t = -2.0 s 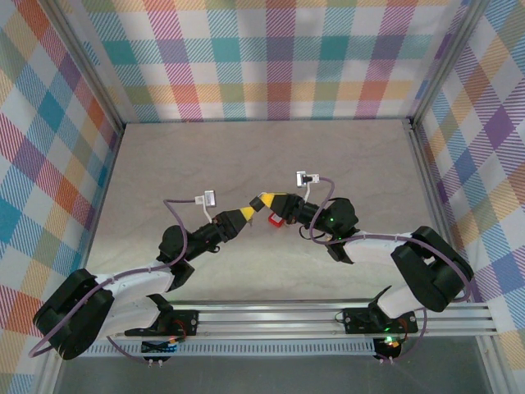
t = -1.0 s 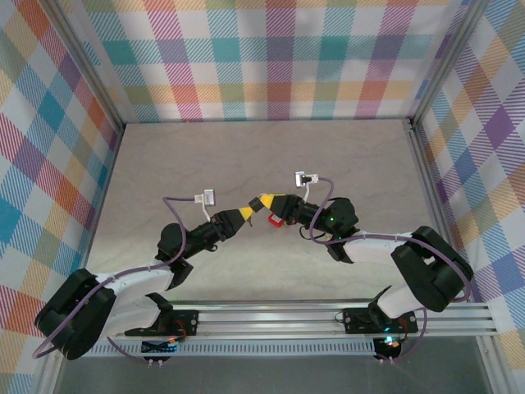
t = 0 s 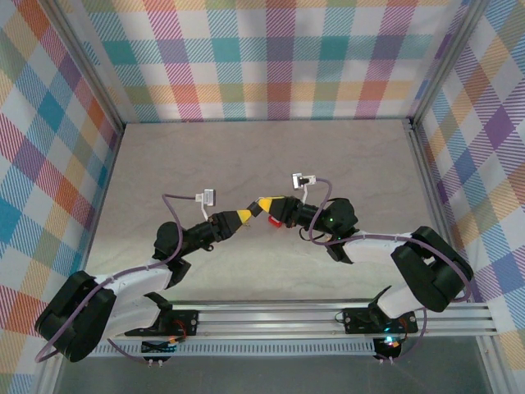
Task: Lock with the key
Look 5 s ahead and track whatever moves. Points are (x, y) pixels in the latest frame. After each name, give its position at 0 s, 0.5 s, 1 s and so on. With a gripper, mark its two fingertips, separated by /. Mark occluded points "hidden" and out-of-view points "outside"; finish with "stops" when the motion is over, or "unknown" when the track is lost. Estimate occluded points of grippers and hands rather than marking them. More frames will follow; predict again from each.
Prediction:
black padlock: (256, 207) (256, 207) (260, 200) (265, 193) (269, 185) (275, 196) (280, 207) (285, 218) (281, 222) (276, 226) (255, 228)
small keys on a ring: (248, 221) (249, 221) (247, 222) (246, 224) (244, 225) (236, 228) (227, 231) (219, 235) stops
robot's left gripper: (250, 212)/(250, 212) (251, 214)/(250, 214) (250, 214)/(250, 214) (248, 212)/(248, 212) (246, 216)/(246, 216) (241, 214)/(241, 214) (225, 223)/(226, 223) (219, 228)/(220, 227) (217, 229)/(217, 229) (213, 230)/(220, 228) (196, 215)/(212, 209)
robot's right gripper: (261, 201)/(261, 201) (260, 201)/(260, 201) (261, 199)/(261, 199) (261, 197)/(261, 197) (275, 180)/(275, 180) (290, 179)/(290, 179) (291, 199)/(291, 199) (289, 211)/(289, 211) (283, 216)/(283, 216) (277, 220)/(277, 220) (255, 222)/(255, 222)

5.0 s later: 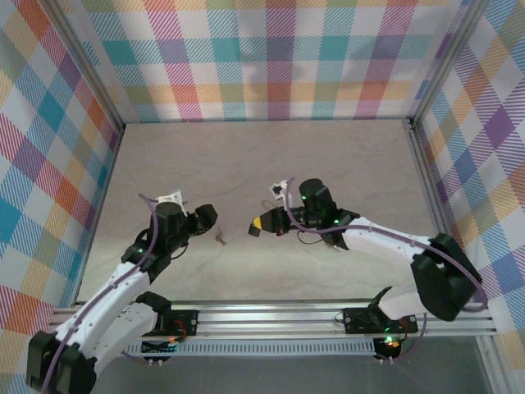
black padlock: (255, 228) (241, 232) (235, 234) stops
robot's left gripper: (196, 215)/(212, 209) (181, 226)/(205, 216) (178, 226)/(202, 216) (178, 228)/(203, 218) (179, 228)/(203, 218) (179, 228)/(203, 219) (179, 228)/(203, 218) (179, 228)/(203, 219) (180, 226)/(204, 215) (183, 219)/(207, 206) (181, 219)/(205, 205)
robot's right gripper: (255, 222)/(255, 222) (239, 228)/(239, 228) (233, 230)/(233, 230) (229, 229)/(229, 229) (229, 229)/(229, 229) (228, 229)/(230, 229) (231, 231)/(235, 230) (227, 227)/(237, 223) (233, 210)/(254, 197) (262, 217)/(285, 203) (265, 224)/(286, 210)

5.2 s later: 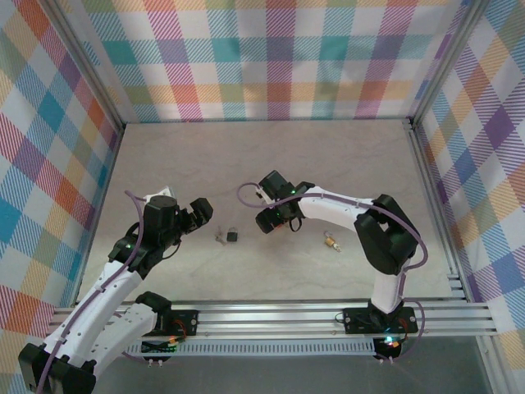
red long-shackle padlock with key: (274, 216) (274, 216) (274, 216) hidden (274, 216) (275, 217) (273, 218) (260, 218) (254, 220) stops
robot's left gripper: (181, 219)/(205, 205) (181, 219)/(206, 205) (182, 219)/(206, 205) (183, 220)/(208, 206) (184, 220)/(209, 207) (185, 220)/(209, 207) (190, 218)/(213, 205) (208, 209)/(228, 195) (229, 200)/(242, 186) (235, 201)/(244, 190) (241, 201)/(249, 192)
robot's right gripper: (265, 223)/(284, 210) (269, 223)/(285, 211) (272, 223)/(285, 215) (274, 223)/(282, 217) (272, 222)/(282, 215) (274, 220)/(280, 216) (272, 224)/(279, 221) (260, 225)/(265, 222) (255, 228)/(258, 224) stops

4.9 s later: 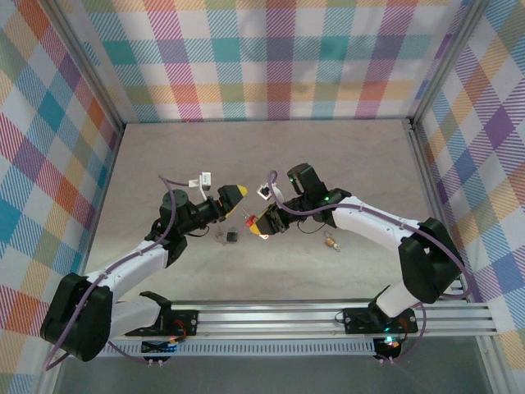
robot's left gripper: (239, 201)/(247, 191) (245, 202)/(252, 195) (240, 205)/(247, 201) (239, 210)/(245, 208) (239, 211)/(242, 210) (240, 214)/(240, 214) (238, 215)/(238, 215) (238, 213)/(238, 213) (240, 213)/(240, 213) stops

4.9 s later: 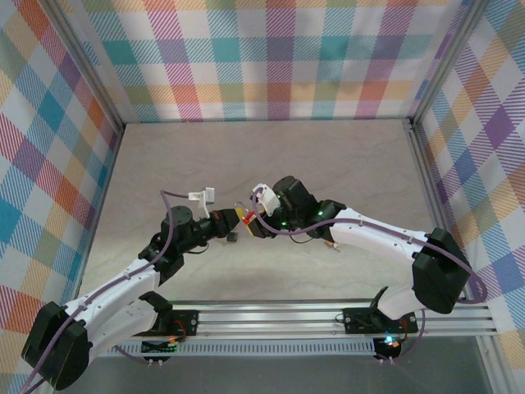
red long-shackle padlock with key: (249, 218) (249, 214) (248, 207) (247, 208) (247, 208) (244, 210) hidden hidden hidden hidden hidden
robot's left gripper: (243, 213)/(243, 213) (239, 214)/(243, 214) (228, 215)/(244, 215) (225, 210)/(246, 205) (230, 215)/(248, 210) (239, 213)/(250, 209) (243, 212)/(249, 210) stops
robot's right gripper: (250, 224)/(255, 218) (248, 221)/(254, 215) (246, 214)/(251, 208) (246, 216)/(251, 209) (246, 217)/(250, 211) (243, 222)/(247, 215) (243, 222)/(247, 215) (243, 221)/(247, 214) (243, 221)/(248, 214) (243, 221)/(248, 214) (241, 220)/(251, 205)

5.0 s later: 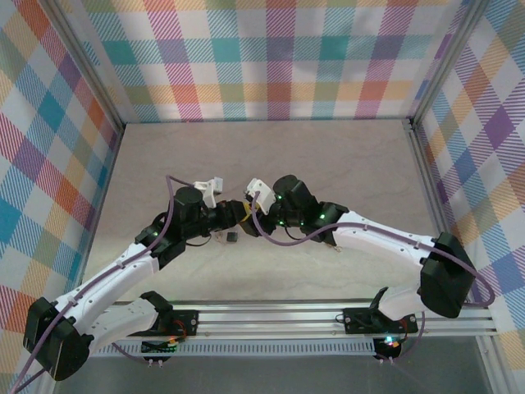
red long-shackle padlock with key: hidden (245, 211) (254, 190) (262, 172) (264, 168) (263, 174) (262, 178) stops
robot's left gripper: (244, 209)/(248, 208) (243, 206)/(247, 205) (255, 189)/(259, 188) (256, 166)/(258, 165) (264, 167)/(265, 165) (262, 169)/(262, 167) (262, 176)/(262, 173) stops
robot's right gripper: (241, 220)/(251, 205) (250, 222)/(269, 196) (282, 207)/(308, 188) (289, 200)/(313, 189) (285, 197)/(301, 198) (284, 193)/(295, 198) (282, 182)/(289, 192) (278, 180)/(282, 191) (276, 179)/(279, 187) stops

